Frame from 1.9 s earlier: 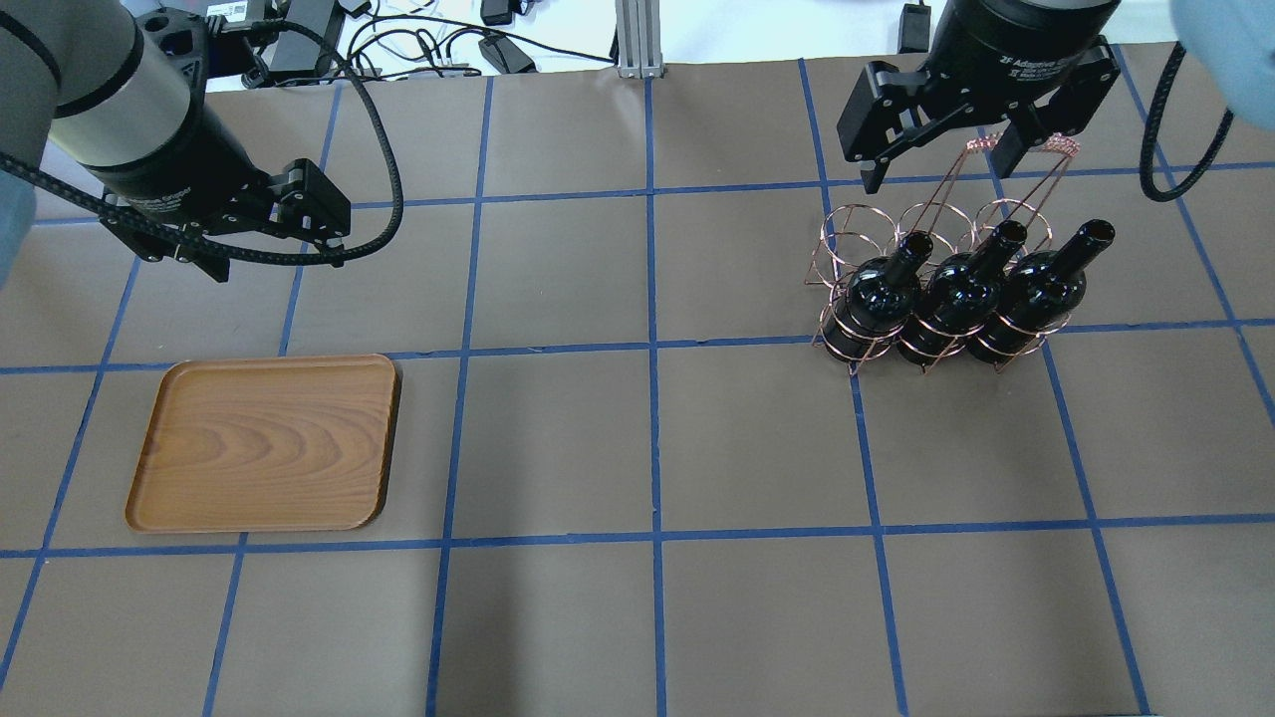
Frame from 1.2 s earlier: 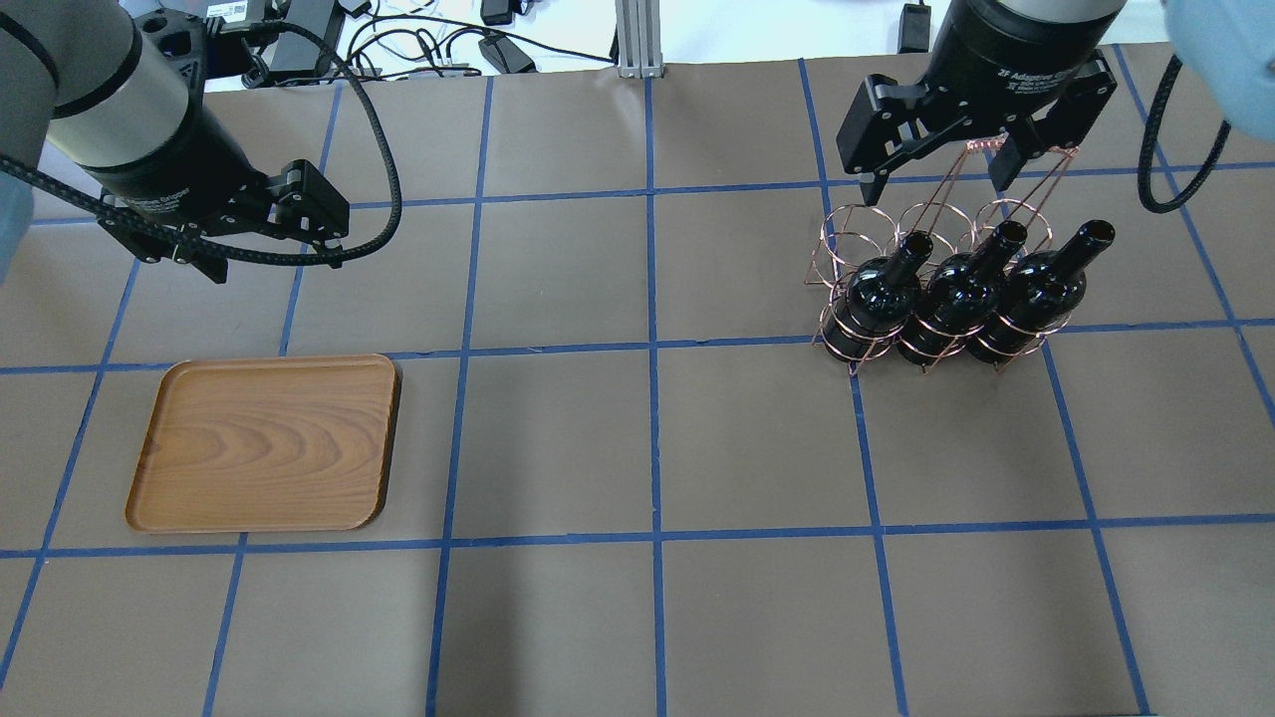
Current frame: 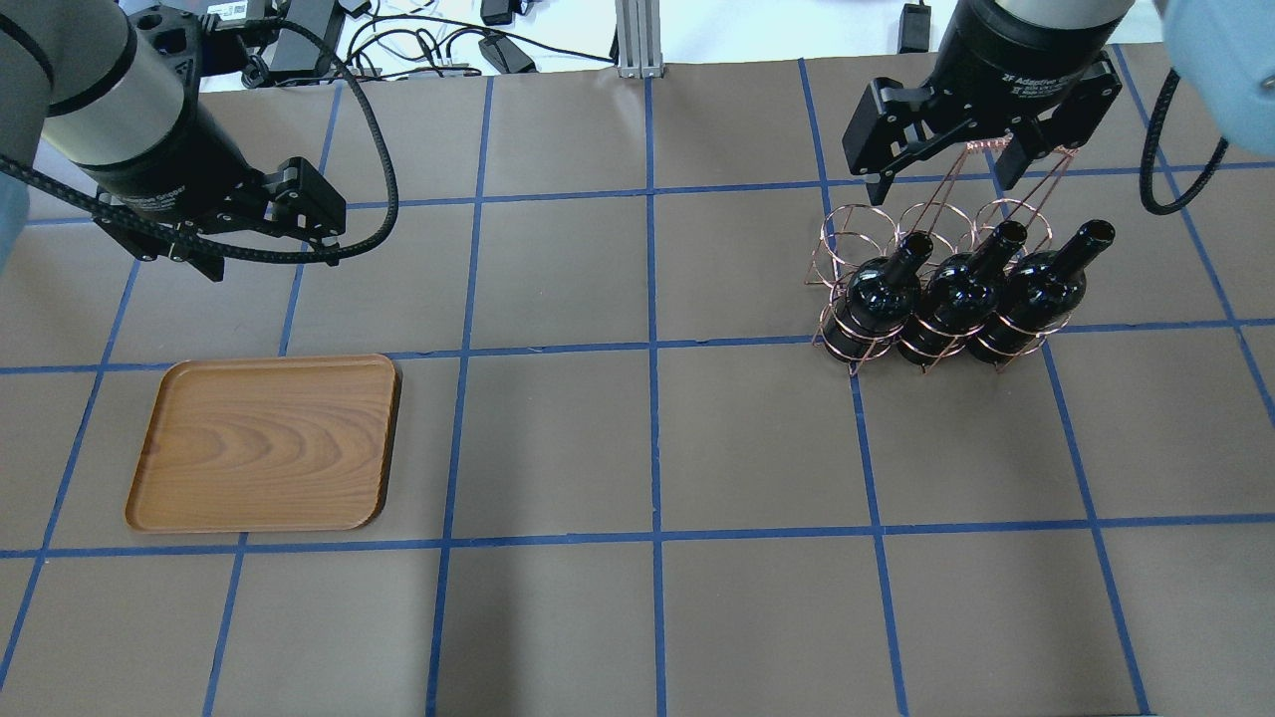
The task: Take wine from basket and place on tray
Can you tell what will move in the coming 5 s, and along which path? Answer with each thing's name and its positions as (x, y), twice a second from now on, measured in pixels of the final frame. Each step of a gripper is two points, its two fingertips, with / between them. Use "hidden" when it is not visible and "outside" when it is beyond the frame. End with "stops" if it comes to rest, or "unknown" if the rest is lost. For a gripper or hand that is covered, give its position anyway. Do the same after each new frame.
dark wine bottle: (958, 297) (958, 297) (958, 297) (958, 297) (958, 297) (958, 297) (958, 297) (959, 296) (963, 285) (999, 256) (1000, 255)
robot's right gripper: (880, 195)/(997, 181) (908, 203)/(1022, 188) (970, 221)/(1073, 208) (957, 240)/(1048, 224) (950, 246)/(1035, 230) (948, 259)/(1028, 243) (960, 264)/(1022, 252) (967, 266)/(1011, 258) (979, 252)/(1009, 246) (1033, 174)/(1068, 167) (1061, 188)/(1106, 185)

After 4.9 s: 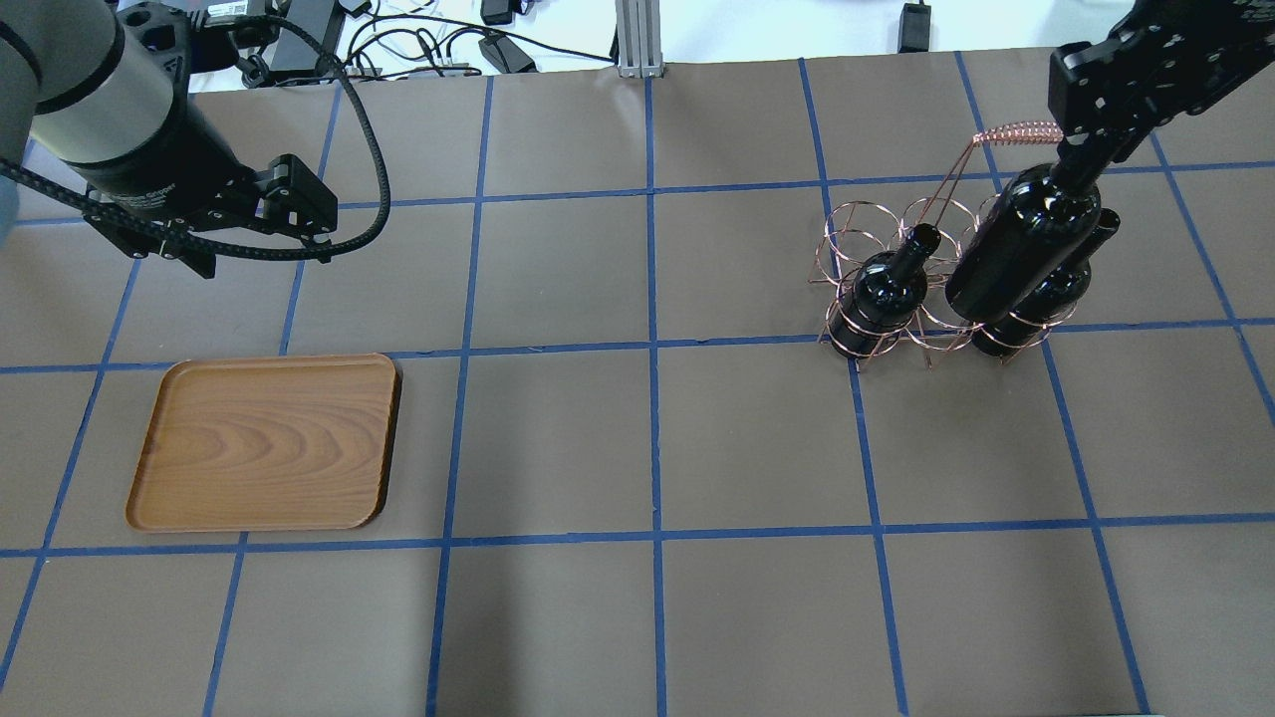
dark wine bottle: (1022, 239) (941, 296) (812, 345) (619, 375) (564, 393) stops
robot's left gripper: (199, 274)/(310, 258) (199, 274)/(310, 257) (174, 270)/(286, 254) (160, 269)/(272, 253) (161, 270)/(273, 254) (160, 270)/(272, 254) (162, 269)/(274, 253) (215, 274)/(323, 258) (351, 290)/(458, 283) (449, 332)/(554, 337) (490, 361)/(585, 370)
robot's right gripper: (1069, 171)/(1111, 166) (964, 246)/(1011, 247) (716, 298)/(757, 303) (568, 335)/(603, 344) (523, 369)/(556, 378) (524, 378)/(556, 386) (514, 301)/(610, 319) (733, 195)/(842, 186) (869, 186)/(983, 172) (863, 208)/(976, 196) (867, 227)/(973, 216)

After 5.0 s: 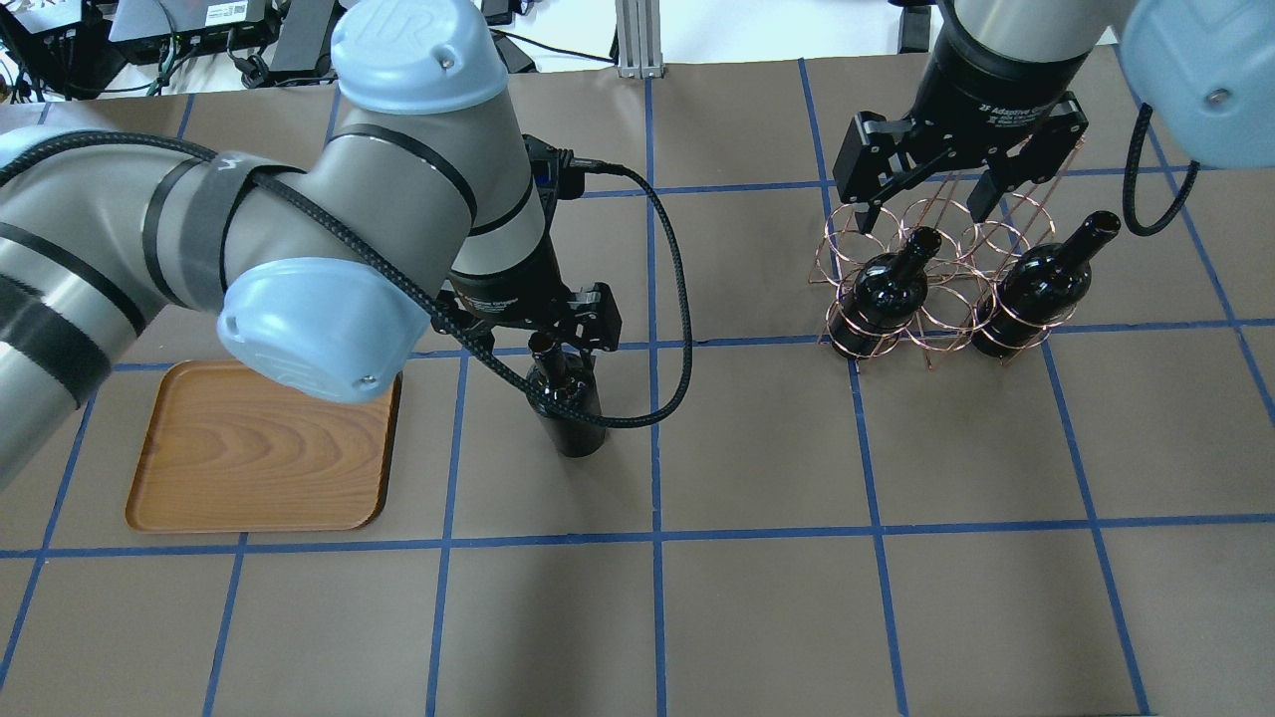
dark wine bottle: (564, 400) (564, 400) (565, 400) (575, 400) (581, 400) (580, 402) (580, 402) (580, 402) (579, 401) (574, 392) (547, 370)
robot's left gripper: (490, 361)/(585, 370) (503, 369)/(586, 378) (526, 382)/(583, 387) (548, 387)/(562, 388) (553, 382)/(556, 382) (520, 371)/(587, 378) (514, 357)/(599, 365) (528, 358)/(589, 364) (535, 360)/(582, 365) (542, 360)/(574, 363) (504, 319)/(537, 322)
robot's right gripper: (867, 227)/(973, 216) (915, 241)/(951, 236) (930, 245)/(942, 243) (942, 250)/(945, 250) (916, 244)/(961, 238) (882, 231)/(997, 218) (884, 232)/(995, 222) (897, 238)/(980, 232) (915, 249)/(965, 245) (926, 250)/(952, 248) (929, 248)/(951, 246)

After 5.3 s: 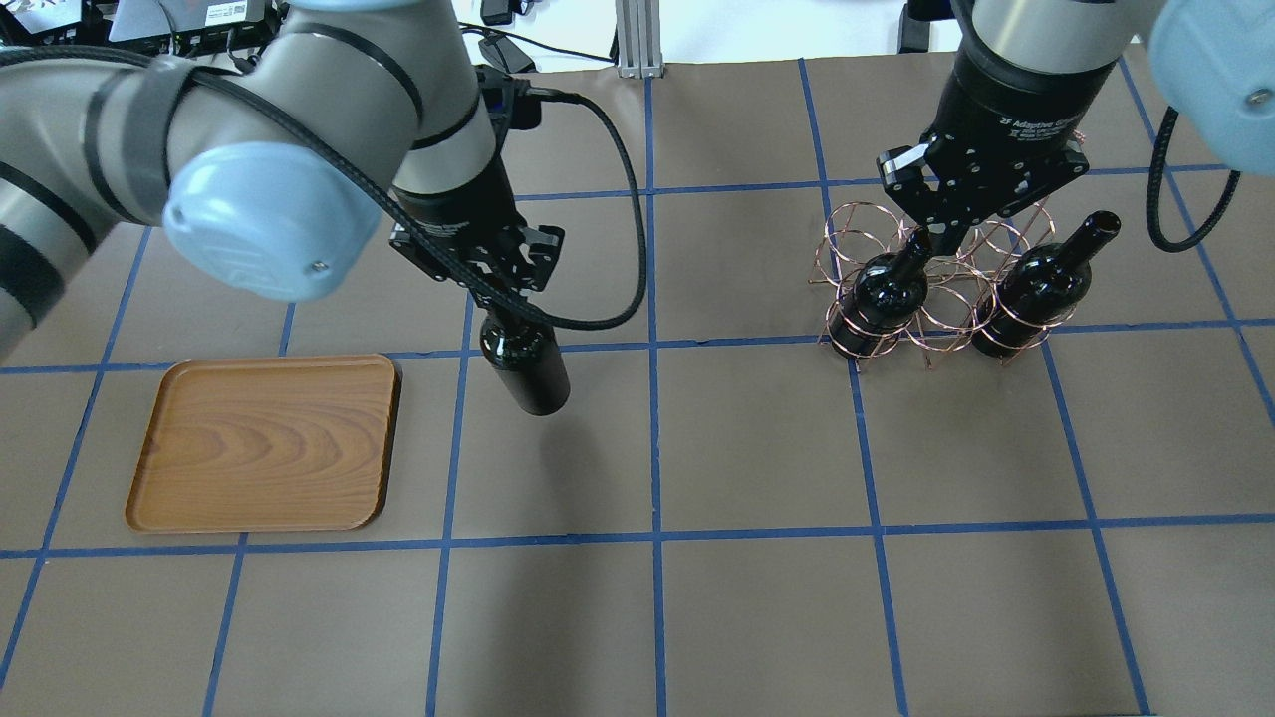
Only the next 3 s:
dark wine bottle: (522, 354) (326, 326) (254, 360) (242, 378) (229, 397) stops
robot's left gripper: (425, 286)/(459, 288) (260, 269)/(294, 273) (175, 309)/(208, 312) (138, 348)/(170, 349) (107, 345)/(171, 344) (47, 300)/(153, 291) (137, 268)/(246, 263)
robot's right gripper: (943, 248)/(944, 248) (940, 250)/(943, 250) (916, 253)/(958, 249) (903, 253)/(973, 247) (902, 254)/(973, 247) (902, 254)/(972, 247) (917, 253)/(959, 249)

